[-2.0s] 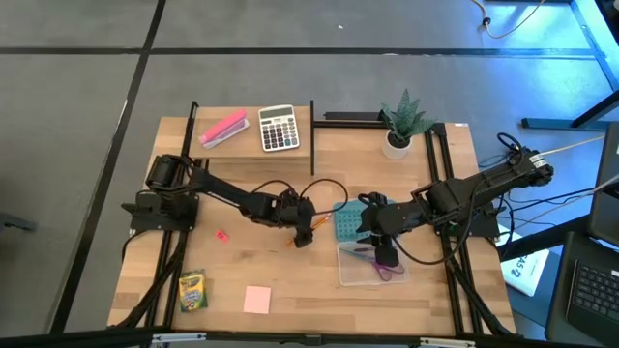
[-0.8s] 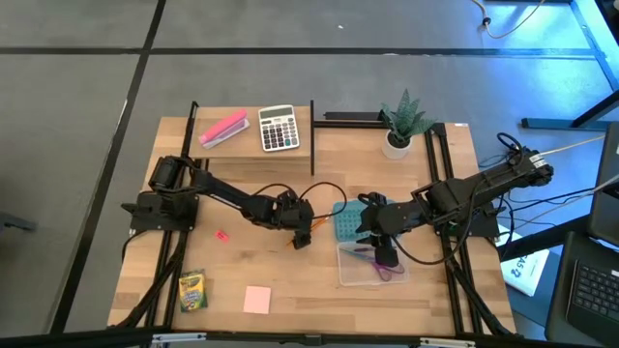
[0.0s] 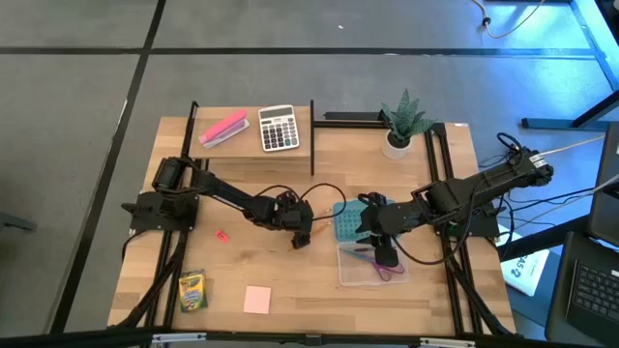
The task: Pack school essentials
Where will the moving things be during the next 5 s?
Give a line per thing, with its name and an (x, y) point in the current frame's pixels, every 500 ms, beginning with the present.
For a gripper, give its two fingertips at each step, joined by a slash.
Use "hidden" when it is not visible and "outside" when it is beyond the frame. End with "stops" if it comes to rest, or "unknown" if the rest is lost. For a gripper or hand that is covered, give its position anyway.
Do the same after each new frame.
robot's left gripper: (301, 209)/(309, 231) (299, 210)/(306, 232) (310, 202)/(315, 225) (323, 198)/(328, 220) (328, 195)/(334, 217) (325, 191)/(332, 213) (322, 194)/(329, 215) (320, 186)/(327, 208) (322, 192)/(328, 213) (325, 196)/(330, 218) (322, 199)/(329, 219)

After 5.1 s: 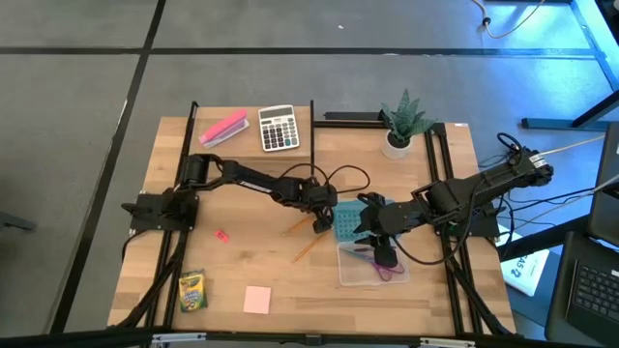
robot's left gripper: (323, 199)/(329, 219) (324, 202)/(328, 216) (324, 204)/(327, 214) (324, 206)/(326, 212) (324, 207)/(326, 211) (323, 207)/(325, 211) (323, 209)/(323, 209) (323, 209)/(323, 210) (319, 208)/(319, 209) (318, 215)/(318, 216) (317, 220)/(317, 221)

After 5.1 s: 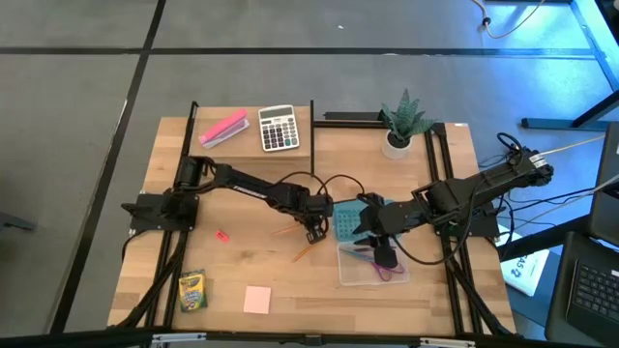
orange pencil: (295, 227) (297, 229) (297, 234) (305, 238) (306, 239) (307, 239) (307, 239) (313, 240) (327, 242) (341, 243) (352, 245)
robot's left gripper: (317, 221)/(317, 222) (317, 222)/(318, 223) (325, 226)/(326, 227) (338, 230)/(338, 231) (338, 230)/(338, 231) (338, 230)/(338, 231) (338, 230)/(338, 231) (342, 233)/(343, 234) (359, 231)/(359, 232) (372, 227)/(372, 228) (379, 231)/(379, 233)
robot's right gripper: (355, 244)/(354, 235) (375, 256)/(373, 246) (401, 254)/(400, 245) (415, 249)/(417, 241) (413, 254)/(416, 247) (407, 260)/(410, 254) (398, 257)/(400, 250) (396, 259)/(398, 252) (402, 256)/(404, 248) stops

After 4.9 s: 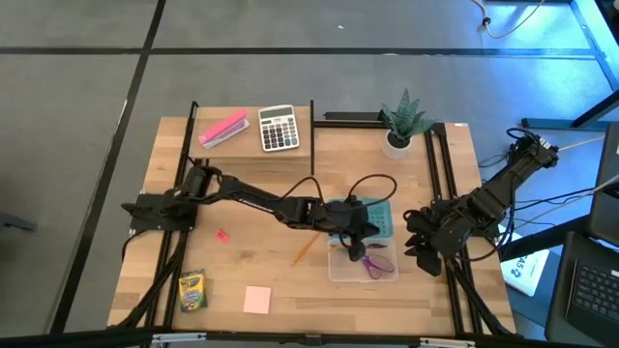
robot's left gripper: (379, 231)/(379, 232) (381, 231)/(381, 232) (379, 233)/(379, 234) (383, 234)/(383, 235) (379, 240)/(379, 241) (387, 241)/(387, 242) (384, 245)/(384, 246) (383, 244)/(383, 245) (382, 244)/(382, 246) (376, 234)/(376, 236) (331, 223)/(331, 223)

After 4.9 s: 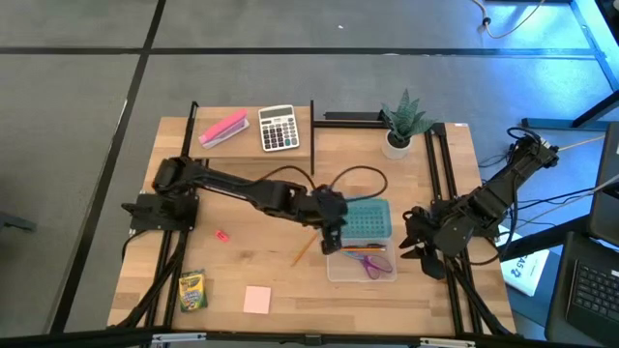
robot's left gripper: (345, 223)/(345, 223) (302, 239)/(302, 239) (291, 259)/(291, 259) (296, 266)/(296, 266) (296, 260)/(296, 261) (295, 258)/(297, 263) (295, 256)/(297, 260) (299, 254)/(301, 258) stops

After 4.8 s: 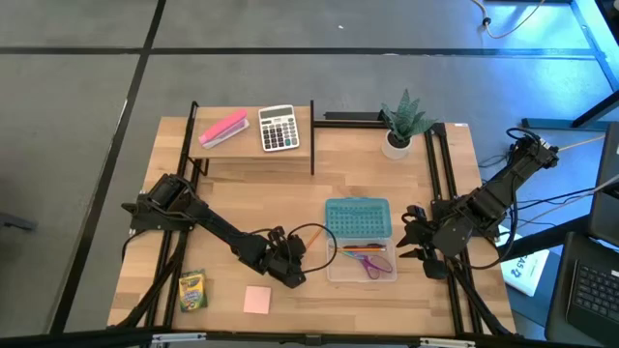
orange pencil: (362, 249) (362, 249) (362, 249) (366, 253) (370, 257) (373, 261) stops
clear pencil case with teal lid: (360, 240) (360, 240) (360, 240) (363, 243) (367, 247) (370, 251) stops
purple-handled scissors: (366, 262) (366, 262) (366, 262) (370, 266) (374, 271) (378, 275) stops
dark pen: (364, 246) (364, 246) (364, 246) (368, 250) (372, 254) (375, 258) stops
robot's left gripper: (301, 252)/(303, 256) (301, 250)/(303, 255) (301, 252)/(302, 256) (299, 252)/(301, 256) (299, 254)/(299, 255) (298, 254)/(299, 255) (295, 258)/(296, 258) (295, 259)/(295, 260) (286, 254)/(286, 255) (290, 255)/(290, 256) (303, 251)/(304, 252)
robot's right gripper: (400, 257)/(398, 248) (400, 257)/(398, 247) (400, 257)/(398, 247) (400, 257)/(398, 247) (400, 257)/(398, 248) (400, 257)/(398, 248) (400, 257)/(398, 247) (400, 256)/(398, 247) (401, 256)/(398, 247) (401, 256)/(398, 247) (408, 248)/(407, 239)

